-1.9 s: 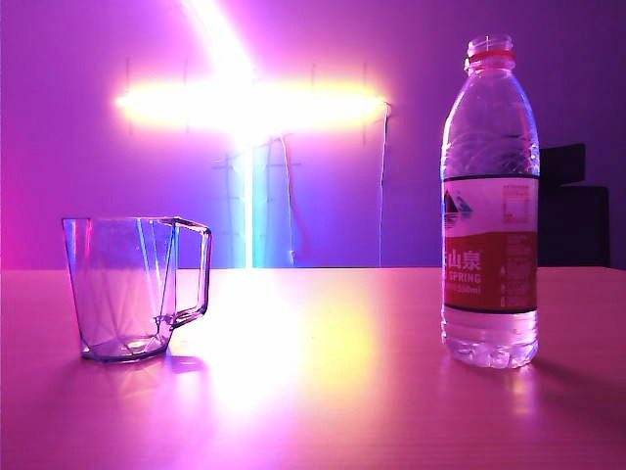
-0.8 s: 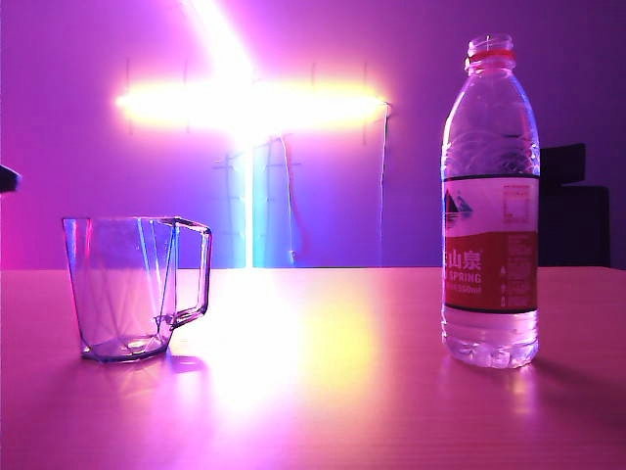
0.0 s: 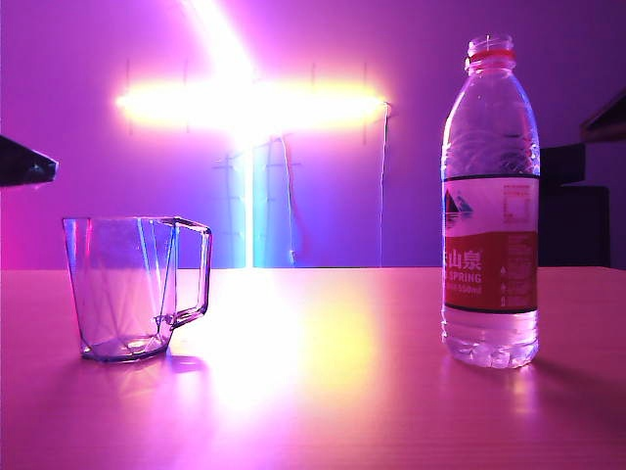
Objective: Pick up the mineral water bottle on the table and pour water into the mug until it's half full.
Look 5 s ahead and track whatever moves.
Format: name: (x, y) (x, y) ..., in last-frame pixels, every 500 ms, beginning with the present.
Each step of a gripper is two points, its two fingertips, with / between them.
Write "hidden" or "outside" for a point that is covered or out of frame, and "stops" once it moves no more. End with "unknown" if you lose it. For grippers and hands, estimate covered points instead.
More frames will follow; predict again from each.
clear water bottle with red label: (490, 212) (490, 212) (490, 212) (487, 212) (486, 212) (413, 161) (327, 171) (249, 195) (258, 199) (275, 198) (282, 198)
robot's left gripper: (54, 165)/(54, 165) (55, 165)/(55, 165) (55, 165)/(55, 165) (55, 165)/(55, 165) (55, 165)/(55, 165) (15, 150)/(15, 150) outside outside stops
robot's right gripper: (598, 124)/outside (506, 195)/(579, 213) (453, 242)/(521, 254) (428, 244)/(494, 256) (442, 246)/(483, 254) (369, 188)/(401, 197) (284, 192)/(311, 180) (256, 244)/(271, 212) (274, 247)/(283, 209) (298, 237)/(300, 197) (311, 231)/(308, 191)

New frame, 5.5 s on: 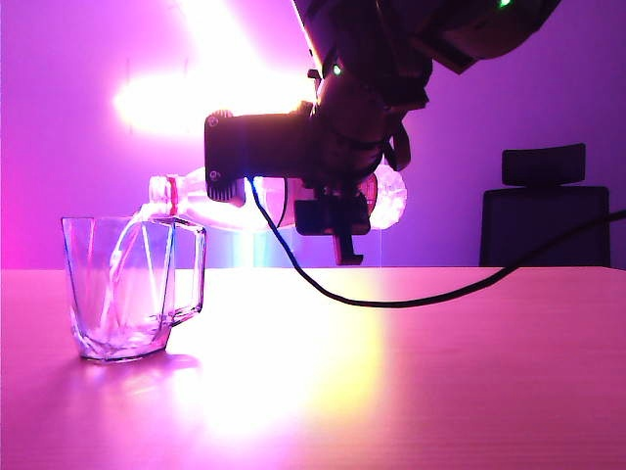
clear water bottle with red label: (284, 197) (286, 195) (287, 195) (287, 194) (284, 191) (283, 188) (285, 172) (293, 123) (318, 108) (369, 150) (426, 197)
robot's right gripper: (311, 230)/(307, 189) (315, 228)/(310, 187) (315, 227)/(310, 186) (315, 226)/(310, 186) (312, 222)/(306, 181) (311, 218)/(306, 177) (307, 218)/(304, 177) (298, 206)/(309, 168) (286, 107)/(326, 100) (361, 199)/(404, 201) (405, 241)/(448, 242)

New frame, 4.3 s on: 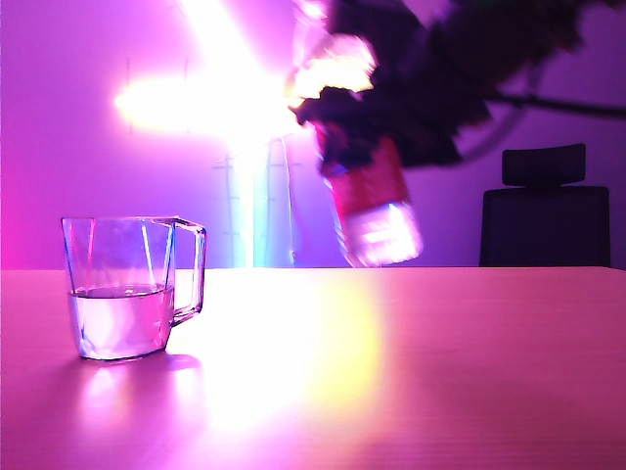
clear water bottle with red label: (352, 135) (409, 183) (441, 211) (442, 211) (452, 211) (458, 211) stops
robot's right gripper: (328, 174)/(369, 174) (398, 228)/(441, 230) (403, 247)/(446, 248) (395, 254)/(459, 257) (421, 267)/(501, 276) (444, 239)/(529, 253) (496, 169)/(579, 195) outside outside stops

